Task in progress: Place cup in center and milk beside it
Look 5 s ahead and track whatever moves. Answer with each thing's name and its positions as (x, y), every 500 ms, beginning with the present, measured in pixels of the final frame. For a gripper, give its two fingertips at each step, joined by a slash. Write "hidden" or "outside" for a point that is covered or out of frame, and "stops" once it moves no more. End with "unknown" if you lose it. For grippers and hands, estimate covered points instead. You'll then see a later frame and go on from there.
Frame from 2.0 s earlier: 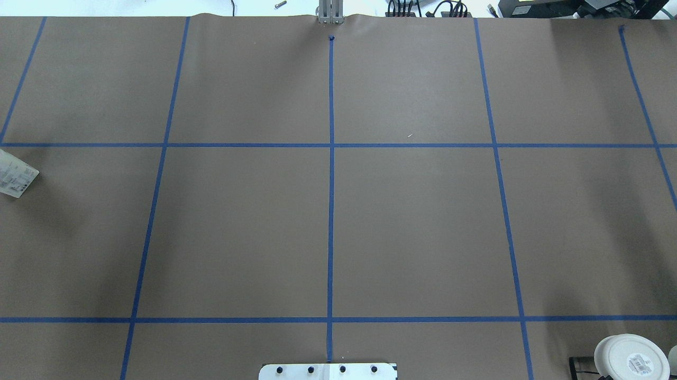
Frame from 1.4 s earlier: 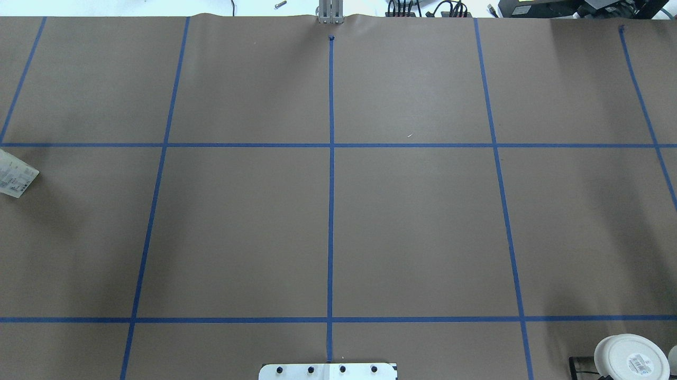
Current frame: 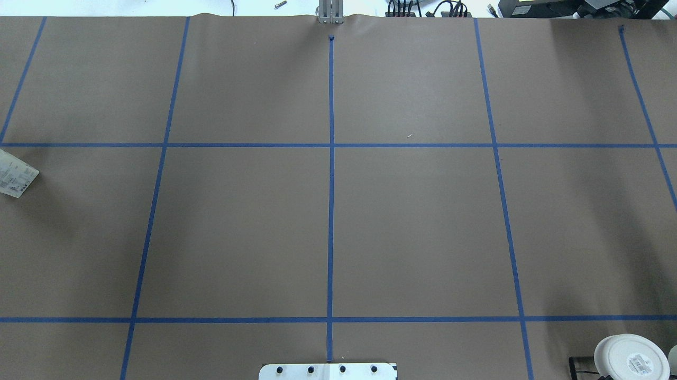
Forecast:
white mug: hidden hidden hidden hidden hidden (673, 163) (635, 117) (520, 122) (424, 165) hidden hidden
robot's right gripper: outside outside outside outside outside outside (636, 114)/(638, 113) (508, 114)/(510, 114) (404, 155)/(406, 155) (346, 185)/(348, 185) (320, 195)/(322, 195)

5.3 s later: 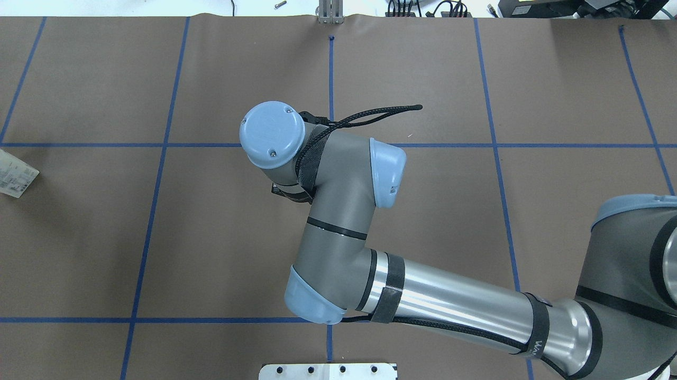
robot's right gripper: (314, 201)/(316, 201) (308, 204)/(314, 204) (284, 178)/(321, 182) (339, 100)/(385, 103) (509, 70)/(551, 62) outside outside outside stops

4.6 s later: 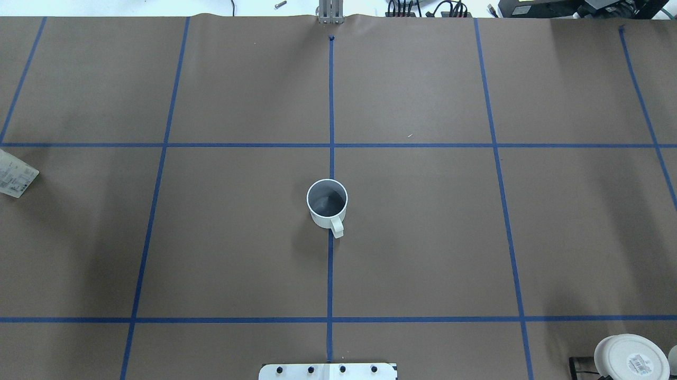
blue and white milk carton: (10, 171) (11, 170) (23, 162) (54, 139) (136, 148) (199, 163) (255, 193) (275, 207) stops
robot's left gripper: outside outside outside (12, 120)/(32, 124) (109, 131)/(128, 131) (195, 152)/(217, 150) (245, 183)/(269, 181) (258, 192)/(282, 190) (243, 189)/(289, 186) (223, 169)/(272, 167) (119, 120)/(164, 134)

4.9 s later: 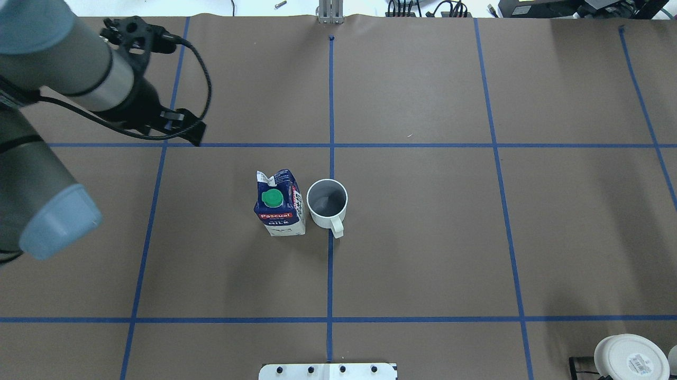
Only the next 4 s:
robot's left gripper: (150, 131)/(197, 141) outside/(16, 103) outside outside outside stops

